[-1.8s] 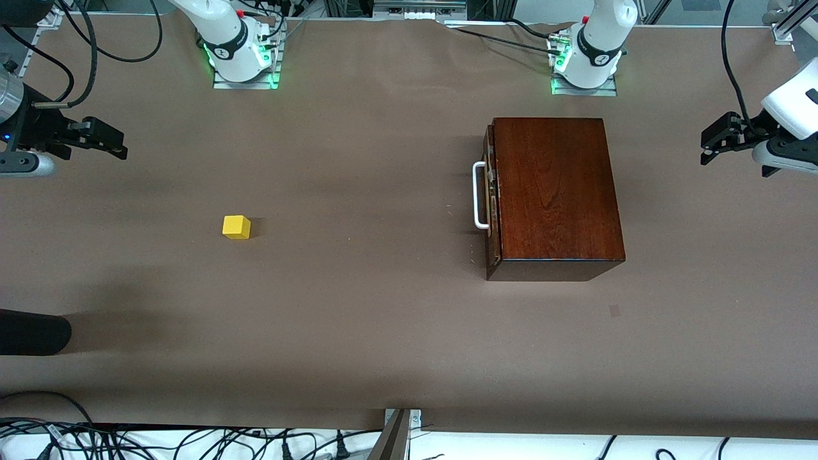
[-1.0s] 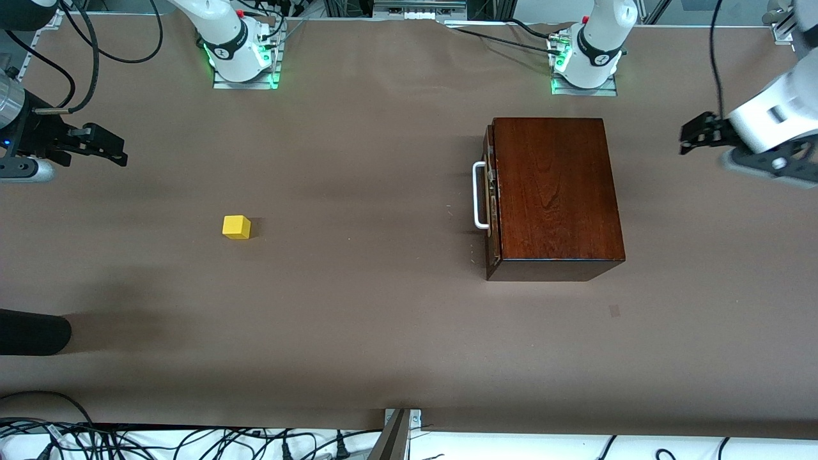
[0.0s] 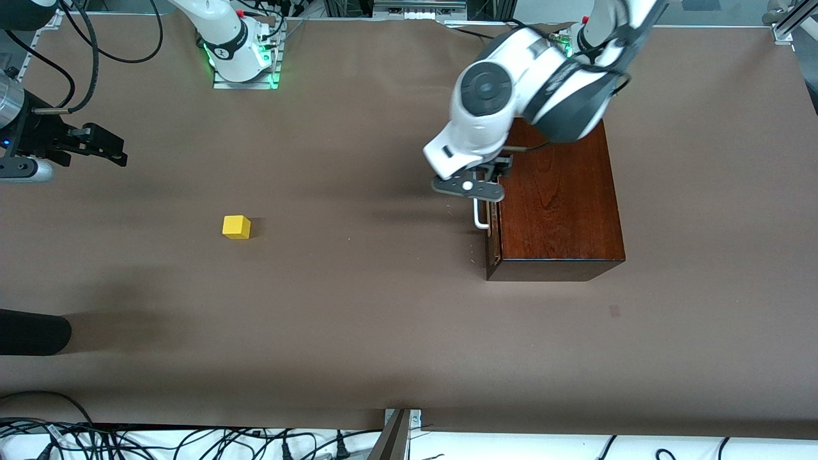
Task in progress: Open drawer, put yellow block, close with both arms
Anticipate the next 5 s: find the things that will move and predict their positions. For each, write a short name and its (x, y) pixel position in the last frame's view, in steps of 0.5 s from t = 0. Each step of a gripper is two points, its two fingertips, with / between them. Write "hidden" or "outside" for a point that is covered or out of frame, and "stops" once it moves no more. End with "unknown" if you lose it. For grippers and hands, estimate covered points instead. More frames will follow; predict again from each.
yellow block: (236, 227) (236, 227) (236, 227) (236, 227) (236, 227) (236, 227) (236, 227) (236, 227) (240, 228) (253, 228) (265, 228)
wooden drawer with white handle: (537, 195) (537, 195) (537, 195) (529, 195) (519, 195) (507, 195) (493, 195) (483, 195) stops
robot's left gripper: (450, 167)/(490, 174) (443, 180)/(480, 184) (441, 187)/(476, 189) (439, 191)/(474, 192) (419, 195)/(453, 195) (412, 191)/(446, 192) (388, 177)/(422, 180) (384, 173)/(418, 177) (398, 164)/(439, 161) (494, 181)/(542, 175) (588, 195)/(636, 200)
robot's right gripper: (70, 161)/(122, 161) (70, 161)/(122, 161) (73, 163)/(125, 163) (82, 177)/(133, 177) (102, 180)/(151, 177) (151, 210)/(194, 206) (180, 223)/(218, 220) (201, 229)/(236, 227) (210, 230)/(243, 229) (219, 231)/(238, 230) (237, 231)/(257, 228)

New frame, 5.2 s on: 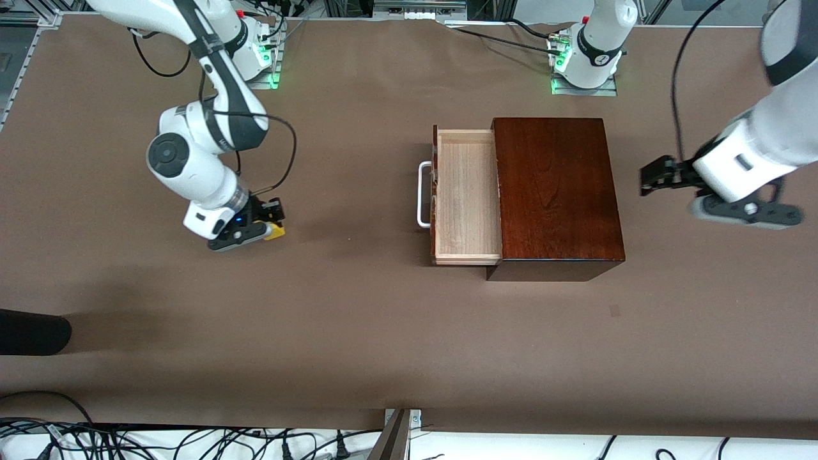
yellow block: (271, 229) (349, 197) (430, 159) (452, 155) (456, 163) (453, 174) (452, 180) stops
robot's left gripper: (640, 190)/(692, 197) (695, 171)/(750, 178) (689, 172)/(743, 179) stops
robot's right gripper: (256, 231)/(276, 225) (333, 205)/(351, 190) (426, 167)/(437, 149) (457, 162)/(464, 144) (458, 170)/(463, 153) (458, 179)/(461, 162) (455, 187)/(455, 170) (454, 192)/(455, 174) (458, 198)/(459, 168) (395, 212)/(411, 177) (282, 211)/(318, 175)

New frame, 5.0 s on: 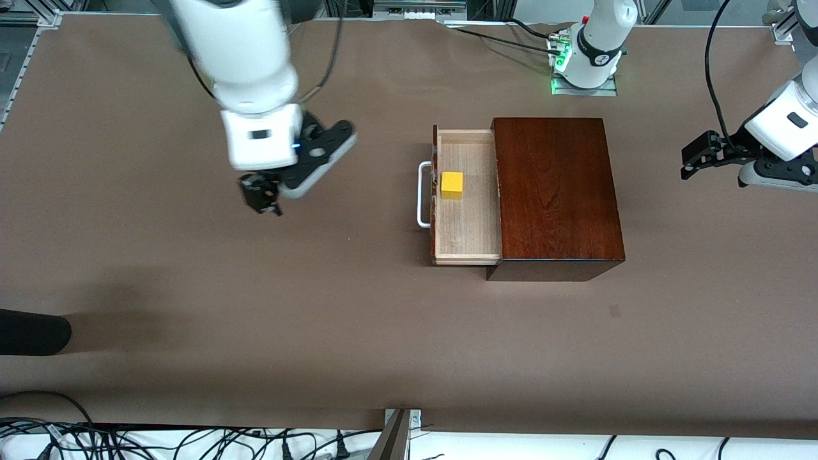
wooden drawer with white handle: (483, 195) (483, 195) (483, 195) (483, 195) (483, 195) (483, 195) (483, 195) (483, 195) (486, 195) (506, 195) (532, 195)
robot's left gripper: (685, 174)/(738, 181) (685, 174)/(738, 181) (685, 174)/(738, 181) (679, 174)/(732, 182) (540, 154)/(581, 178) (426, 164)/(447, 199) (410, 174)/(412, 210) (403, 167)/(400, 201) (416, 177)/(414, 210) (438, 176)/(438, 210) (464, 175)/(467, 210)
robot's right gripper: (278, 211)/(315, 176) (166, 207)/(216, 176) (101, 164)/(151, 144) (76, 149)/(130, 138) (74, 149)/(129, 138) (75, 150)/(129, 139) (70, 154)/(124, 145) stops

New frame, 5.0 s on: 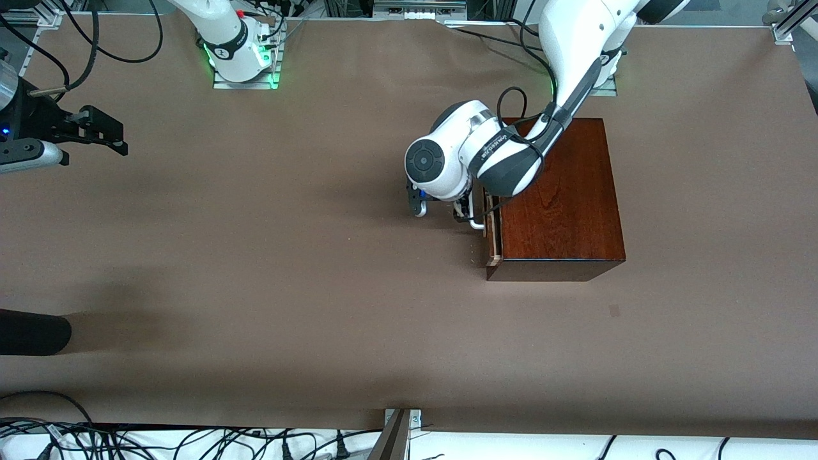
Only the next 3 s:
robot's left gripper: (464, 175)/(468, 210) (473, 180)/(478, 215) (458, 175)/(467, 211) (494, 138)/(523, 173) (625, 163)/(673, 193) (681, 172)/(738, 182) (697, 163)/(751, 165)

